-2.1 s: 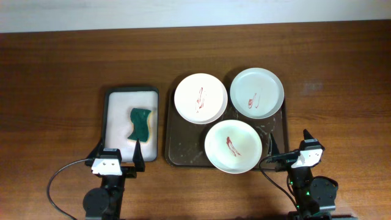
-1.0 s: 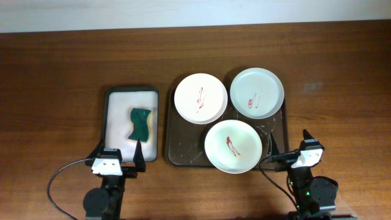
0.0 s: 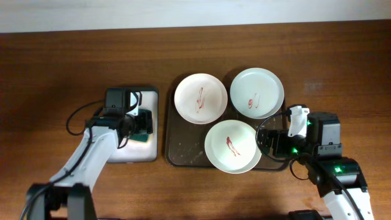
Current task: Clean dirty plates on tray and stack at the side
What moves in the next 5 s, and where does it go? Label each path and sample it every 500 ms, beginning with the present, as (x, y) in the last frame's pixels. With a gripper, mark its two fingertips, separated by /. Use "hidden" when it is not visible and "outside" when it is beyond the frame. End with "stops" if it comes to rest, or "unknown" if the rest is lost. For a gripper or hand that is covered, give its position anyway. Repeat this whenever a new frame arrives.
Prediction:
green and yellow sponge: (140, 125) (141, 124) (141, 125) (118, 78) (130, 108) (165, 123) (199, 138) (196, 139) (168, 132) (146, 126) (146, 126)
cream plate: (233, 147) (233, 147) (231, 147) (231, 147) (231, 147) (230, 147) (229, 148) (232, 142) (237, 132) (245, 123) (270, 118)
pale pink plate: (200, 98) (200, 98) (200, 98) (200, 98) (200, 98) (199, 100) (198, 102) (197, 103) (197, 103) (196, 103) (191, 104)
pale blue plate: (257, 93) (257, 93) (257, 93) (257, 93) (257, 93) (256, 95) (256, 97) (255, 98) (255, 98) (254, 98) (249, 98)
large brown tray: (227, 127) (227, 127) (227, 127) (227, 127) (227, 127) (227, 130) (227, 133) (226, 134) (226, 134) (225, 134) (221, 134)
robot's left gripper: (130, 122)/(150, 121) (139, 124)/(139, 124) (139, 126)/(139, 126) (117, 86)/(117, 86) (130, 111)/(130, 111) (229, 127)/(229, 127) (219, 132)/(219, 132) (174, 123)/(174, 123) (144, 125)/(144, 125) stops
robot's right gripper: (258, 133)/(285, 132) (254, 138)/(280, 139) (257, 146)/(257, 146) (257, 146)/(257, 146) (257, 146)/(257, 146) (257, 146)/(257, 146) (256, 145)/(256, 145) (254, 148)/(259, 148) (265, 134)/(266, 134) (262, 117)/(262, 117) (301, 115)/(301, 115)

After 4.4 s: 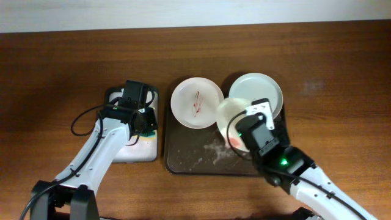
green and yellow sponge: (146, 126) (146, 126) (146, 126) (146, 126) (146, 126) (146, 126) (166, 130) (179, 134) (178, 134) (177, 134) (174, 134)
cream plate: (240, 124) (265, 119) (291, 114) (293, 112) stops
pale pink plate: (197, 103) (192, 104) (187, 105) (178, 106) (178, 106) (180, 112) (181, 127) (180, 134) stops
pale blue plate: (255, 98) (250, 98) (245, 98) (235, 98) stops
large brown tray: (225, 134) (221, 134) (217, 134) (209, 136) stops
small black tray of soapy water: (130, 125) (129, 125) (127, 125) (119, 127) stops
robot's left gripper: (144, 123)/(144, 123) (143, 124)/(143, 124) (143, 124)/(143, 124) (143, 124)/(143, 124) (143, 123)/(143, 123) (143, 123)/(143, 123) (163, 123)/(163, 123) (181, 133)/(181, 133) (166, 130)/(166, 130) (183, 126)/(183, 126) (176, 118)/(176, 118)
robot's right gripper: (270, 121)/(270, 121) (276, 113)/(276, 113) (337, 138)/(337, 139) (307, 123)/(321, 132) (215, 92)/(228, 88) (195, 96)/(201, 93) (207, 125)/(208, 125) (202, 129)/(209, 130) (206, 135)/(212, 135) stops

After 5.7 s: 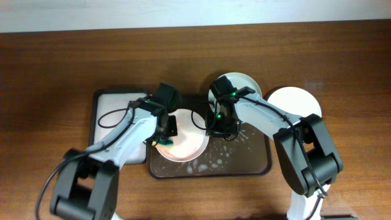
green and yellow sponge: (165, 134) (188, 121) (172, 123) (145, 124) (136, 127) (136, 127) (136, 128) (136, 128) (136, 128) (136, 128) (137, 124)
pale pink plate: (181, 135) (181, 134) (184, 135) (196, 131) (209, 119) (215, 109) (237, 105) (284, 110) (294, 111) stops
pale blue plate: (235, 98) (235, 98) (235, 98) (235, 98) (235, 98) (235, 98) (235, 98) (235, 98) (225, 108) (213, 120) (198, 130)
robot's left gripper: (163, 133)/(163, 133) (187, 120)/(187, 120) (178, 125)/(178, 125) (131, 119)/(131, 119) (134, 129)/(134, 129) (134, 129)/(134, 129) (134, 128)/(134, 128) (134, 128)/(134, 128) (134, 128)/(134, 128) (134, 128)/(134, 128) (133, 122)/(134, 122)
robot's right gripper: (208, 135)/(214, 135) (208, 135)/(214, 135) (209, 136)/(215, 137) (217, 133)/(217, 133) (228, 112)/(228, 112) (214, 105)/(214, 105) (281, 101)/(281, 101) (301, 111)/(317, 127) (254, 89)/(270, 87) (248, 106)/(248, 106) (225, 128)/(225, 128)

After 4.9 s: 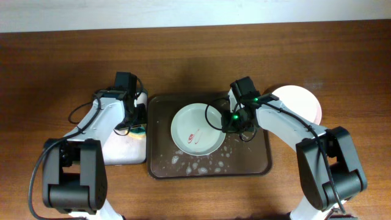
green and yellow sponge: (138, 123) (133, 118) (129, 116) (127, 122) (153, 127) (189, 131) (192, 130) (185, 125) (153, 118) (132, 126) (132, 126)
robot's left gripper: (135, 123)/(135, 123) (133, 128)/(133, 128) (113, 102)/(113, 102) (127, 123)/(127, 123) (149, 115)/(149, 115) (206, 134)/(206, 134) (180, 112)/(180, 112) (186, 127)/(186, 127) (132, 116)/(132, 116) (115, 125)/(143, 119) (119, 127)/(147, 121)
robot's right gripper: (225, 128)/(225, 128) (226, 128)/(226, 128) (226, 128)/(226, 128) (226, 128)/(226, 128) (226, 129)/(226, 129) (225, 130)/(227, 130) (226, 132)/(229, 132) (226, 132)/(229, 132) (226, 132)/(231, 132) (226, 127)/(228, 127) (232, 130)/(240, 130)

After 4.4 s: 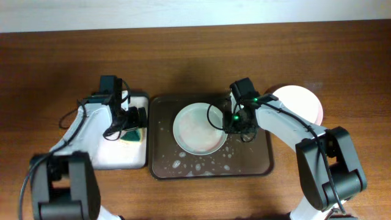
pale blue plate: (200, 129) (202, 129) (204, 130) (213, 123) (230, 104) (234, 96) (287, 98) (295, 111) stops
robot's left gripper: (117, 131)/(144, 124) (119, 127)/(147, 121) (119, 127)/(147, 121) (119, 127)/(147, 121) (119, 126)/(147, 120) (119, 126)/(147, 120) (119, 126)/(147, 120) (119, 125)/(147, 119) (116, 157)/(146, 150) (107, 154)/(139, 150) (107, 154)/(139, 150)
robot's right gripper: (224, 129)/(232, 129) (235, 132)/(237, 132) (234, 131)/(236, 131) (240, 115)/(240, 115) (265, 100)/(265, 100) (256, 98)/(257, 98) (314, 101)/(314, 101) (279, 105)/(293, 112) (256, 140)/(283, 143) (276, 149)/(309, 144) (282, 142)/(317, 138)

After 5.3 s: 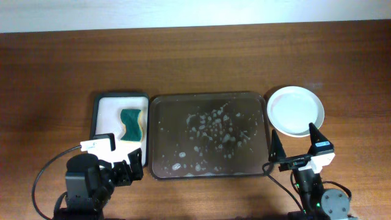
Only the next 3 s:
robot's left gripper: (107, 154)/(139, 150) (107, 154)/(139, 150) (105, 156)/(138, 152) (107, 139)/(140, 142) stops
robot's right gripper: (274, 130)/(309, 123) (271, 134)/(303, 131) stops

